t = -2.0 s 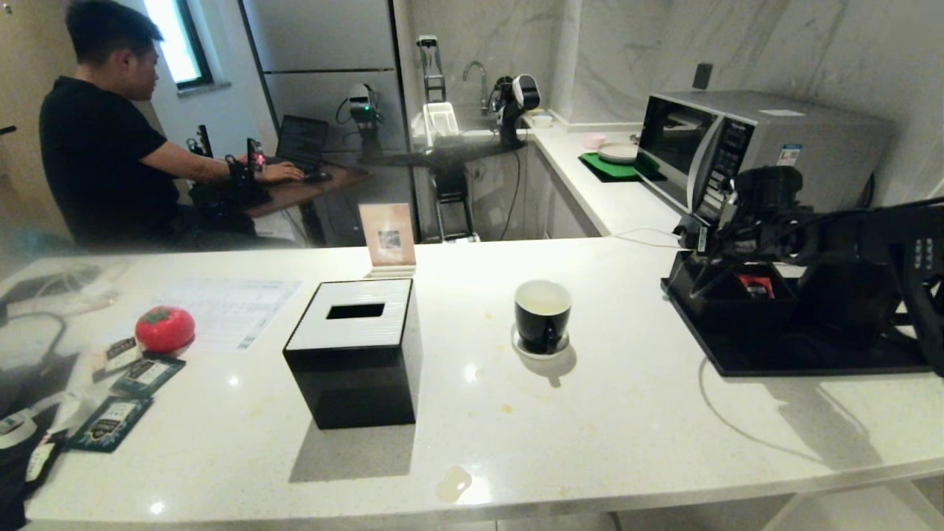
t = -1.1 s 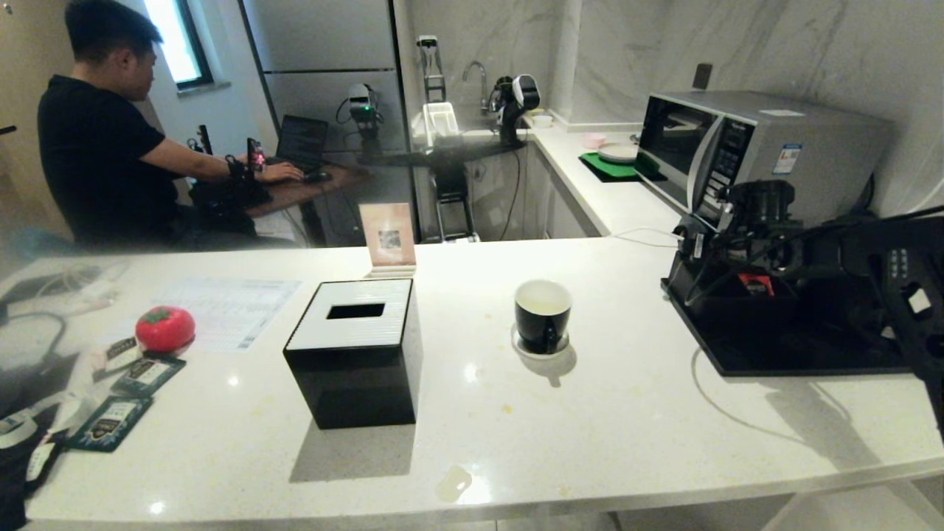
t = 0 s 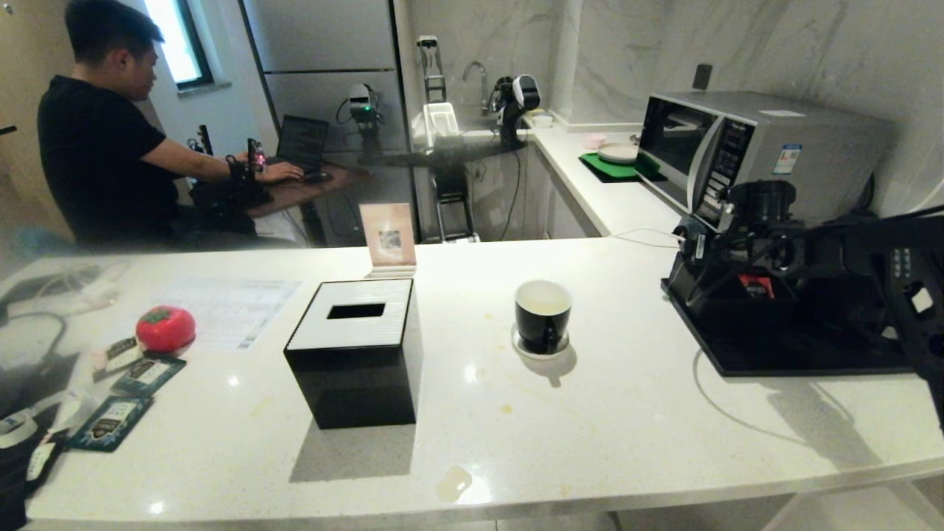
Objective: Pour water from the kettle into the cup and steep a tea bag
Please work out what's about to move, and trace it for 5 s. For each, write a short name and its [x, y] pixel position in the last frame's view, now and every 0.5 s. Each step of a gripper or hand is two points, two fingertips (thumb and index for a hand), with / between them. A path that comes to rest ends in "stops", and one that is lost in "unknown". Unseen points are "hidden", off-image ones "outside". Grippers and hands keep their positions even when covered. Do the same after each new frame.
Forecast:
robot's right gripper: [686, 247]/[742, 250] [689, 246]/[746, 249] [688, 249]/[745, 252] [685, 249]/[742, 252] [687, 244]/[745, 247] [688, 245]/[747, 248] [688, 249]/[747, 252] [688, 250]/[746, 253] [701, 252]/[733, 254] [711, 248]/[713, 248] [712, 246]/[714, 246]

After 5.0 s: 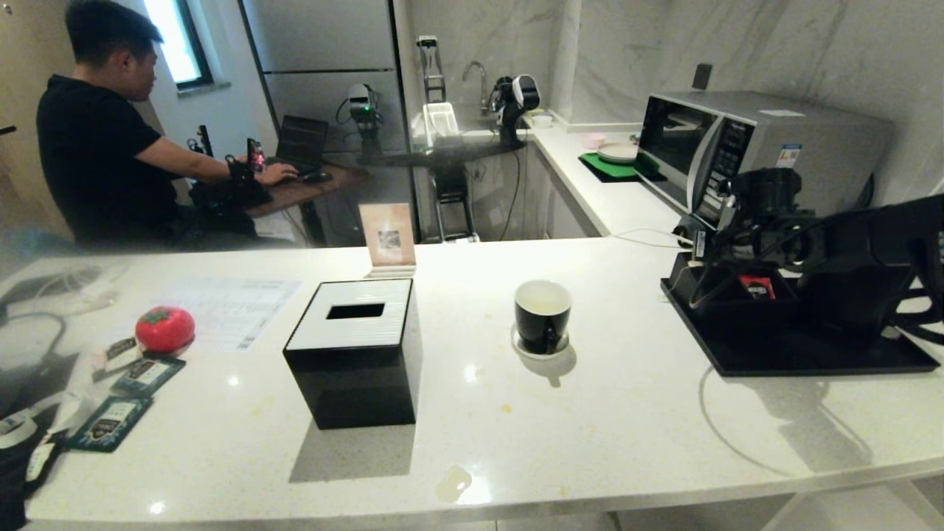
tea bag: hidden hidden hidden hidden hidden hidden hidden [665, 177] [648, 169] [645, 166] [644, 162]
hand on the right: [285, 171]/[297, 173] [285, 171]/[297, 173] [285, 171]/[297, 173] [288, 173]/[301, 174] [292, 174]/[305, 176] [292, 174]/[305, 176] [282, 168]/[294, 167] [249, 171]/[260, 172] [280, 131]/[295, 129] [309, 159]/[325, 156] [314, 175]/[327, 171]
robot's left gripper: outside outside outside outside outside outside outside outside outside outside [22, 514]/[24, 516]
robot's right gripper: [712, 246]/[714, 246] [719, 237]/[721, 237] [718, 230]/[720, 230] [716, 218]/[718, 218] [720, 202]/[722, 202] [717, 186]/[719, 186] [707, 171]/[709, 171] [695, 160]/[697, 161] [674, 154]/[676, 154] [670, 152]/[672, 152] [672, 142]/[674, 142]

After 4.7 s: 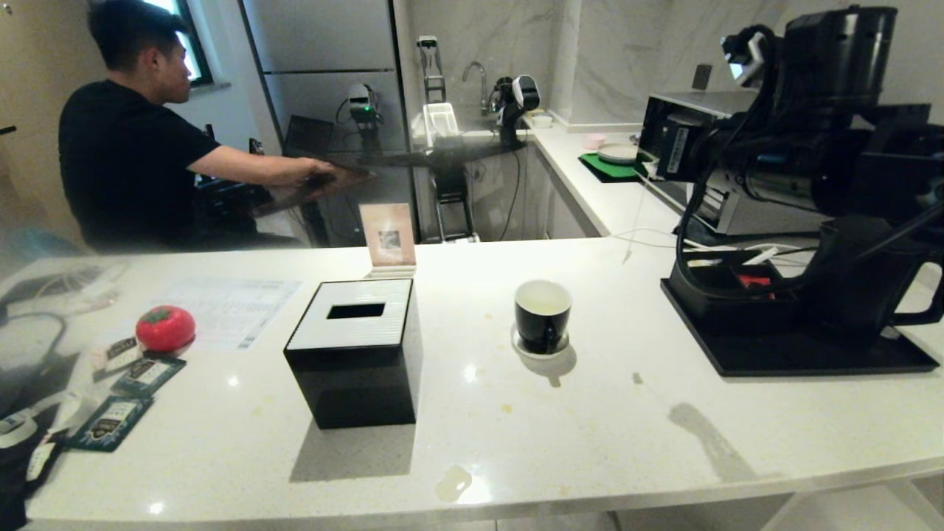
tea bag: [645, 165] [643, 160] [643, 151] [642, 145] [633, 137] [623, 128] [602, 122] [571, 121] [568, 121] [560, 125] [548, 129]
hand on the right: [319, 173]/[335, 170] [312, 176]/[324, 172] [305, 183]/[315, 183] [299, 186]/[309, 183] [293, 185]/[304, 183] [287, 185]/[298, 183] [289, 184]/[301, 183] [297, 187]/[307, 183] stops
robot's left gripper: outside [36, 470]/[38, 472] [149, 348]/[150, 349] [325, 270]/[326, 271] [410, 271]/[411, 272] [444, 275]/[446, 276] [468, 278]/[469, 279] [480, 293]/[482, 295] [485, 305]/[487, 306] [483, 295]/[509, 322] [483, 263]/[532, 305]
robot's right gripper: [670, 150]/[672, 150] [672, 140]/[675, 140] [673, 132]/[675, 133] [674, 127]/[676, 128] [670, 109]/[672, 109] [645, 99]/[647, 99] [620, 96]/[622, 97] [586, 95]/[589, 95] [581, 94]/[584, 94] [575, 97]/[577, 97] [564, 98]/[567, 98]

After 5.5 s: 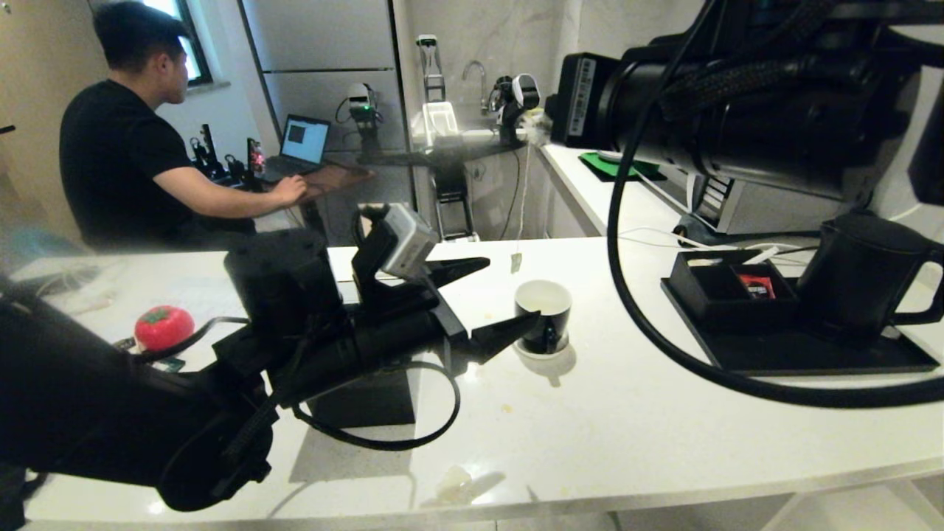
tea bag: [537, 130] [529, 135] [520, 141] [513, 145] [512, 150] [512, 150] [512, 150] [525, 147] [539, 172] [539, 205] [533, 233]
robot's left gripper: [486, 263]/[541, 310] [488, 256]/[545, 302] [479, 250]/[536, 293] [480, 252]/[537, 295] [481, 253]/[538, 297] [495, 254]/[525, 276] [509, 267]/[510, 268] [506, 269]/[507, 270] [500, 262]/[501, 263] [493, 251]/[495, 252] [494, 250]/[496, 251]
robot's right gripper: [552, 102]/[555, 102] [541, 104]/[543, 104] [533, 110]/[536, 110] [530, 115]/[532, 116] [527, 121]/[530, 121] [528, 121]/[531, 122] [527, 123]/[530, 123] [540, 116]/[543, 116] [554, 137]/[556, 137] [553, 180]/[555, 180] [542, 204]/[545, 204]

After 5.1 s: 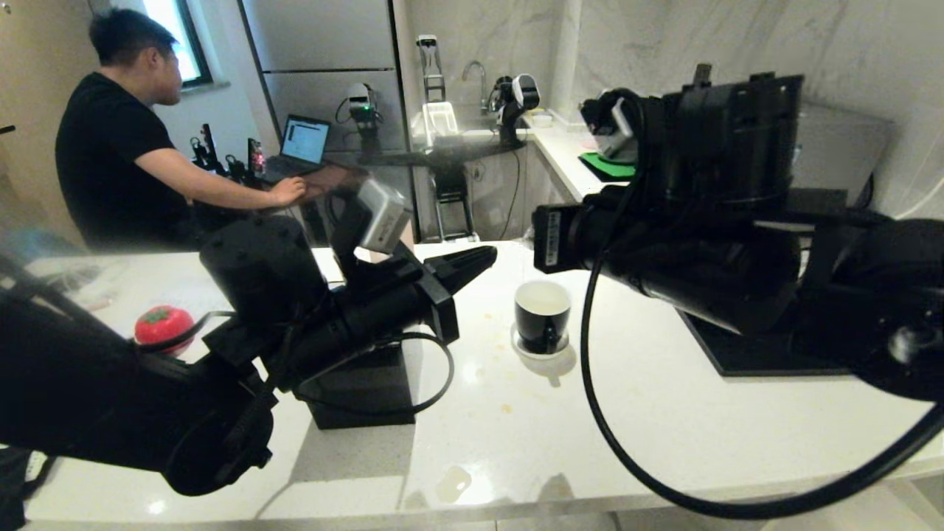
tea bag: [531, 240] [535, 274] [536, 286] [507, 320] [526, 338] [473, 337] [527, 344] [447, 340] [445, 349] [483, 361] [465, 360]
robot's left gripper: [494, 251]/[496, 252] [493, 249]/[494, 250] [492, 248]/[494, 249] [492, 249]/[493, 250] [492, 249]/[493, 250] [484, 245]/[486, 246] [482, 257]/[483, 258] [481, 263]/[482, 264] [485, 266]/[486, 267] [492, 274]/[494, 275] [495, 279]/[497, 280]
robot's right gripper: [539, 213]/[542, 213] [540, 250]/[542, 250] [543, 264]/[545, 264] [536, 269]/[554, 266] [523, 274]/[581, 263] [535, 248]/[612, 235] [570, 235]/[658, 218] [640, 221]/[690, 212] [756, 203]/[758, 203] [871, 238]/[874, 238] outside

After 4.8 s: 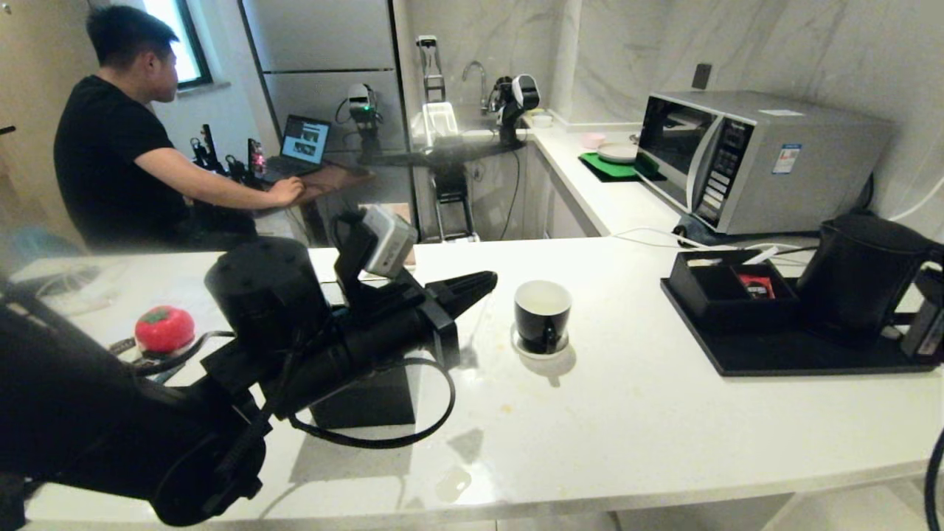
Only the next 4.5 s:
tea bag: [462, 358] [471, 361] [513, 370] [496, 364] [480, 360] [514, 370] [530, 350] [553, 320] [569, 303] [566, 289]
hand on the right: [293, 189]/[304, 184] [293, 189]/[304, 184] [293, 189]/[304, 184] [294, 189]/[306, 184] [288, 168]/[298, 164] [276, 129]/[283, 125] [257, 118]/[265, 114] [239, 117]/[248, 113] [242, 103]/[251, 99] [246, 93]/[257, 89]
robot's left gripper: [494, 276]/[496, 277] [495, 281]/[497, 282] [494, 279]/[496, 280] [493, 279]/[494, 280] [492, 282]/[494, 283] [496, 279]/[497, 280] [505, 254]/[506, 255] [523, 219]/[525, 220] [533, 196]/[534, 197] [537, 183]/[539, 184]
robot's right gripper: [924, 277]/[927, 277] outside outside outside outside outside stops

